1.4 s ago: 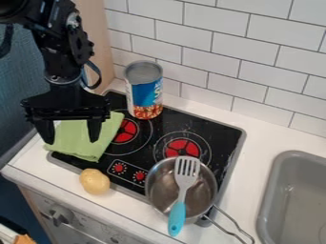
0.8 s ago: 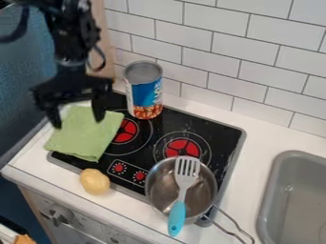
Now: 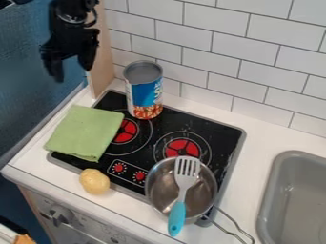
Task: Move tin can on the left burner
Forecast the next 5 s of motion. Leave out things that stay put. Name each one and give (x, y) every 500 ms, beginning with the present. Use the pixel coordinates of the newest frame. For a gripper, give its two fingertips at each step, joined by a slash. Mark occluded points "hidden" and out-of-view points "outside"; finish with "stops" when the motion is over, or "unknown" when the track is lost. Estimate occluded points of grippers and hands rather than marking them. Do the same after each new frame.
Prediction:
blue-labelled tin can: (144, 90) (144, 90) (144, 90) (152, 97) (161, 105) (176, 114) (194, 123) (202, 128) (207, 132) stops
black robot gripper: (60, 82)/(88, 71) (94, 77)/(118, 66) (108, 81)/(128, 69) (123, 91)/(146, 78) (136, 100)/(161, 87) (150, 109)/(177, 96) (168, 116)/(197, 104) (176, 120)/(206, 107) (179, 121)/(211, 109) (178, 97)/(212, 94) (184, 83)/(221, 86)

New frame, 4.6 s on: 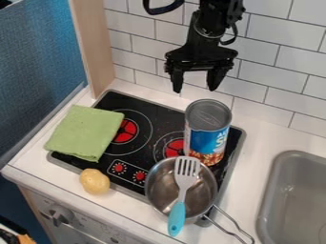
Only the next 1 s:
black robot gripper: (177, 93)/(212, 91) (174, 83)/(212, 86) (124, 86)/(164, 90)

